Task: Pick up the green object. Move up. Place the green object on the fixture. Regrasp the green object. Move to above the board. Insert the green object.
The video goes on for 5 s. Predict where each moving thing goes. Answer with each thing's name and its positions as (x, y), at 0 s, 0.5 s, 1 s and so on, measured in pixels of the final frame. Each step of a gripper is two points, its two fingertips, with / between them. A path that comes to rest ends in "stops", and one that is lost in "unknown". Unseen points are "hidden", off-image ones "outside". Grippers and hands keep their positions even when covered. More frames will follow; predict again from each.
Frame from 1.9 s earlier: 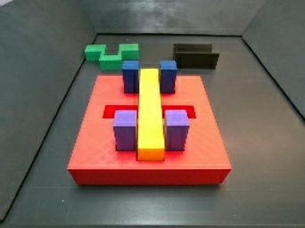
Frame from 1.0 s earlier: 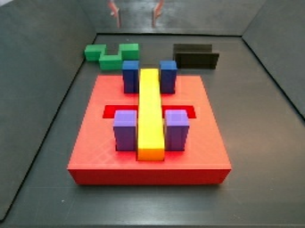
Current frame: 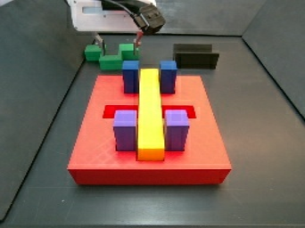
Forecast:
green arch-shaped block: (112, 56) (112, 56) (112, 56) (112, 56) (112, 56) (112, 56) (112, 55) (112, 55) (112, 53) (114, 45) (115, 36)
gripper: (134, 55)/(104, 55) (130, 58)/(101, 58) (127, 59)/(98, 59) (125, 61)/(96, 60) (124, 64)/(96, 63) (124, 65)/(96, 64) (117, 64)/(105, 63) (117, 64)/(104, 64) (117, 64)/(104, 64) (114, 51)/(101, 50) (121, 44)/(108, 44)

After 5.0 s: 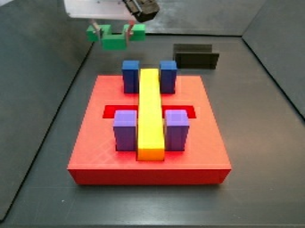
green arch-shaped block: (115, 36) (131, 34) (146, 29) (160, 24) (174, 19) (187, 16) (195, 14) (199, 14) (208, 15) (213, 20) (211, 28)
gripper: (121, 44)/(108, 44) (137, 43)/(123, 43) (151, 37)/(137, 37) (167, 31)/(152, 31) (181, 26)/(166, 27) (195, 22)/(179, 24) (205, 21)/(189, 23) (204, 21)/(188, 20) (218, 19)/(202, 18) (221, 18)/(205, 18) (222, 27)/(206, 27)

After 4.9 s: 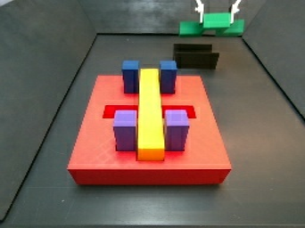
green arch-shaped block: (213, 26) (204, 35) (197, 44) (195, 47) stops
gripper: (223, 24)/(207, 24) (211, 36)/(196, 35) (206, 43)/(192, 43) (214, 44)/(183, 44) (215, 44)/(184, 44) (214, 37)/(184, 35) (220, 34)/(188, 32) (224, 31)/(191, 28) (222, 26)/(189, 25) (222, 25)/(190, 27) (220, 30)/(187, 32)

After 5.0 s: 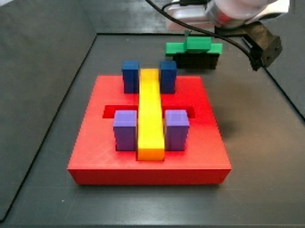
green arch-shaped block: (195, 47) (195, 47) (195, 47) (195, 47) (196, 47) (196, 47) (196, 47) (198, 47) (201, 46) (203, 46) (207, 38)
gripper: (220, 30)/(187, 32) (217, 35)/(185, 38) (215, 38)/(184, 40) (215, 41)/(184, 44) (218, 42)/(187, 45) (216, 44)/(186, 47) (216, 47)/(186, 49) (208, 47)/(195, 48) (209, 47)/(196, 48) (214, 46)/(200, 47) (215, 45)/(201, 46)

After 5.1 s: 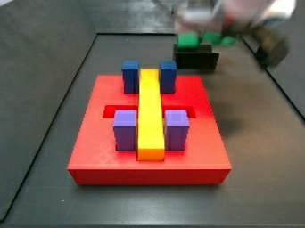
green arch-shaped block: (208, 36) hidden hidden hidden (150, 0) (145, 0) (149, 0) (146, 9) (144, 37) (147, 58) (148, 70)
gripper: (218, 37)/(204, 37) outside outside outside outside outside outside outside (159, 14)/(129, 15) (160, 37)/(132, 38) (161, 53)/(135, 54)

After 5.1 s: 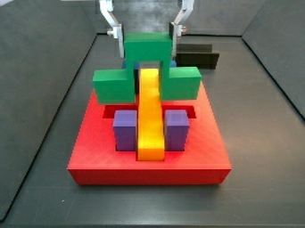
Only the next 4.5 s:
green arch-shaped block: (148, 71) (147, 75) (148, 75) (152, 81) (151, 84) (150, 86) (150, 88) (151, 91) (150, 96) (149, 100)
gripper: (160, 53)/(134, 54) (160, 57)/(134, 59) (160, 58)/(135, 59) (164, 64)/(140, 66) (163, 67)/(139, 68) (162, 70)/(138, 71) (160, 73)/(137, 74) (163, 75)/(140, 76) (162, 82)/(139, 82) (160, 95)/(139, 95)

